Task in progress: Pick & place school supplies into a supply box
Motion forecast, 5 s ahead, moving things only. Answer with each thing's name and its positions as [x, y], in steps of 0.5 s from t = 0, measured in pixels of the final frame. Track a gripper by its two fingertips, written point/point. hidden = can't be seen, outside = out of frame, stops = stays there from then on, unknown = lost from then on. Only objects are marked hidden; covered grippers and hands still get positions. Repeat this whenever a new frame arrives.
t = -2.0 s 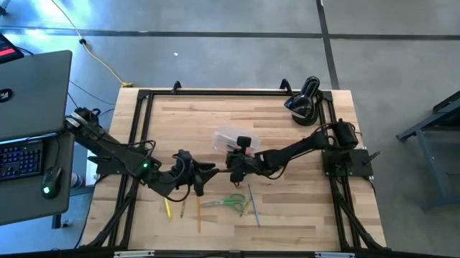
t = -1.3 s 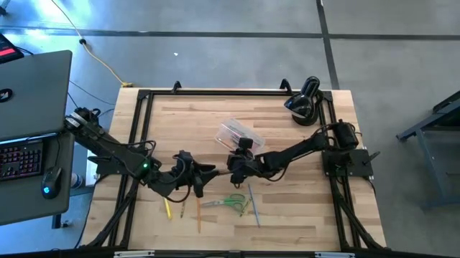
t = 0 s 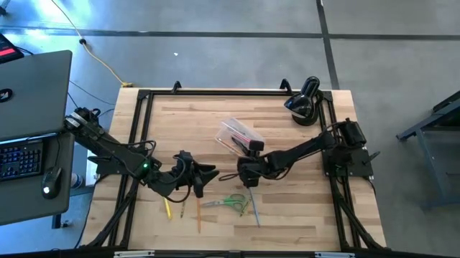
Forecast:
yellow marker: [167, 208] [167, 208] [167, 208] [167, 208] [167, 207] hidden [165, 196] [176, 192] [194, 185] [198, 183] [198, 178]
robot's left gripper: [216, 167]/[219, 173] [214, 176]/[218, 183] [215, 172]/[219, 179] [199, 192]/[204, 196] [170, 204]/[178, 206] [164, 208]/[172, 208] [163, 201]/[168, 201] [175, 188]/[177, 188] [203, 165]/[204, 165] [219, 157]/[222, 158] [200, 181]/[203, 182]
robot's right gripper: [244, 163]/[245, 156] [245, 165]/[246, 158] [255, 168]/[255, 162] [260, 173]/[260, 167] stops

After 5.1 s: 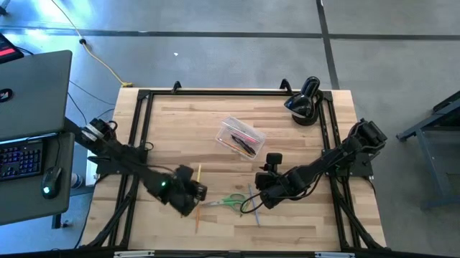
yellow marker: [198, 176] [202, 174] [205, 172] [206, 168] [206, 167] [206, 166] hidden hidden hidden hidden hidden
robot's left gripper: [198, 182]/[201, 183] [196, 182]/[198, 183] [200, 176]/[203, 177] [201, 169]/[206, 171] [203, 163]/[209, 165] [205, 161]/[207, 161] [218, 157]/[219, 157] [239, 150]/[240, 152] [241, 142]/[242, 144] [243, 133]/[243, 139] [241, 138]/[241, 144]
robot's right gripper: [259, 175]/[260, 168] [257, 176]/[258, 169] [256, 177]/[257, 170] [255, 178]/[256, 171] [255, 178]/[256, 172] [255, 179]/[256, 172] [255, 178]/[256, 171] [268, 182]/[269, 175] stops

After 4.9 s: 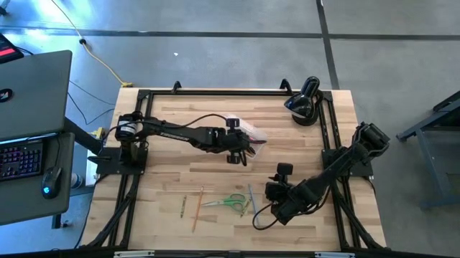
robot's left gripper: [243, 134]/[243, 141] [215, 163]/[215, 164] [190, 181]/[191, 183] [194, 194]/[196, 195] [194, 203]/[198, 206] [184, 205]/[186, 207] [180, 201]/[183, 202] [183, 200]/[186, 201] [185, 200]/[187, 201] [187, 196]/[192, 199] [173, 216]/[177, 225]
robot's right gripper: [268, 185]/[269, 178] [268, 186]/[269, 179] [268, 186]/[269, 179] [266, 189]/[267, 182] [264, 191]/[264, 184] [262, 194]/[262, 186] [259, 198]/[259, 190] [257, 199]/[257, 192] stops

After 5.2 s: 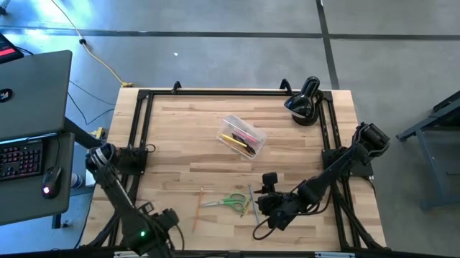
robot's left gripper: [158, 223]/[163, 231] [155, 216]/[159, 224] [164, 213]/[166, 222] [174, 222]/[175, 230] [181, 217]/[182, 227] [168, 213]/[170, 222] [169, 219]/[170, 228] [171, 223]/[171, 231] [173, 219]/[172, 228] [177, 216]/[177, 218] [190, 195]/[190, 196]

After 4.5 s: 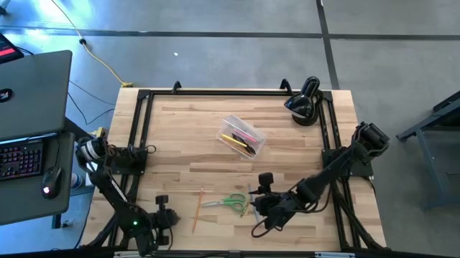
robot's left gripper: [177, 216]/[177, 218] [190, 195]/[190, 196] [198, 185]/[199, 187] [199, 180]/[202, 184] [195, 185]/[198, 189] [199, 186]/[200, 187] [200, 189]/[203, 194] [201, 187]/[203, 190] [203, 183]/[204, 184] [218, 161]/[219, 162] [244, 146]/[245, 147]

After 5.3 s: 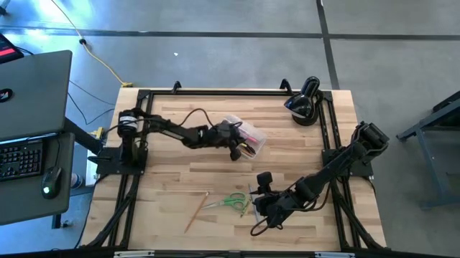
orange pencil: [196, 212] [196, 212] [196, 212] [196, 212] [196, 212] [196, 211] [196, 211] [197, 206] [197, 204] [196, 201] hidden
robot's left gripper: [245, 138]/[245, 140] [245, 130]/[247, 135] [231, 144]/[233, 148] [212, 171]/[214, 174] [194, 207]/[197, 209] [194, 211]/[198, 214] [193, 208]/[196, 210] [198, 192]/[202, 194] [201, 189]/[204, 191] [204, 186]/[205, 187] [213, 163]/[214, 163]

